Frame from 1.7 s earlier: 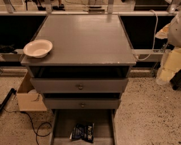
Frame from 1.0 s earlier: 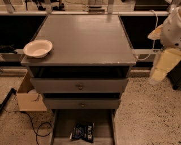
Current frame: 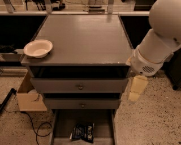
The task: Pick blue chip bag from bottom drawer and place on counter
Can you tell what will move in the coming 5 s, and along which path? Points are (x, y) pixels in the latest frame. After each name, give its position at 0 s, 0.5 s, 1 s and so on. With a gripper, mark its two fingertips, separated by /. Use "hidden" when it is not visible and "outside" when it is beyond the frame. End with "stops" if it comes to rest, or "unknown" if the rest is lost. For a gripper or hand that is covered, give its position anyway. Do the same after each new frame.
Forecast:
robot gripper: (126, 63)/(131, 103) (125, 65)/(130, 103) (124, 67)/(128, 103) (131, 73)/(133, 106) (131, 80)/(133, 110) (130, 83)/(132, 112) (131, 88)/(134, 116) (132, 95)/(136, 123) (131, 101)/(136, 130) (129, 105)/(135, 136) (129, 110)/(132, 140)

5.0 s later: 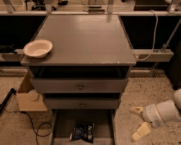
robot gripper: (129, 110)/(132, 140) (120, 104)/(121, 130) (116, 103)/(116, 128) (115, 106)/(113, 131) (115, 110)/(112, 135) (115, 111)/(111, 136) (117, 110)/(110, 134) (119, 108)/(109, 130) (121, 104)/(109, 124) (126, 111)/(113, 136) (128, 117)/(116, 141)

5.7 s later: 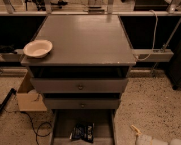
robot gripper: (131, 125)/(120, 144) (131, 121)/(119, 144) (132, 117)/(119, 144) (123, 114)/(111, 141) (115, 112)/(104, 138) (112, 112)/(100, 136) (113, 113)/(101, 135) (107, 114)/(94, 134) (100, 115)/(86, 134) (96, 116)/(81, 134) (94, 115)/(79, 133)

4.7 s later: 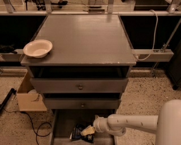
blue chip bag: (83, 133) (83, 133) (83, 133) (83, 133) (82, 134) (82, 136) stops
robot gripper: (96, 116)/(81, 134) (94, 115)/(80, 132) (94, 116)/(81, 131) (95, 121)/(82, 138) (97, 127)/(84, 142) (99, 133)/(87, 144) (100, 134)/(87, 144) (99, 132)/(87, 144) stops

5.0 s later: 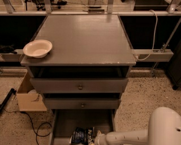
blue chip bag: (82, 137) (82, 137) (82, 137) (82, 136) (82, 136) (83, 136) (84, 136) (85, 135) (87, 135) (91, 136) (94, 138)
robot gripper: (99, 131)/(85, 144) (97, 129)/(83, 144) (94, 127)/(80, 143) (93, 126)/(78, 142) (91, 128)/(79, 141) (87, 131)/(82, 138) (85, 133)/(83, 135) (86, 133)/(84, 135) (88, 133)/(87, 134) (92, 134)/(91, 136) (96, 136)/(94, 139)

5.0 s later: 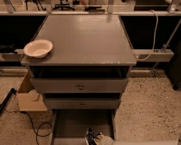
blue chip bag: (94, 138) (95, 135) (96, 132) (98, 130) (102, 128) (100, 128) (94, 127) (99, 134) (100, 137) (103, 136) (113, 131)
robot gripper: (96, 136)/(94, 139) (97, 133)/(95, 136) (98, 130)/(96, 133) (101, 128)/(98, 131) (105, 127)/(103, 130) (104, 127)/(101, 130) (99, 125)/(96, 129) (103, 131)/(101, 134) (103, 133)/(101, 137) (107, 133)/(104, 137) (117, 128)/(114, 133)

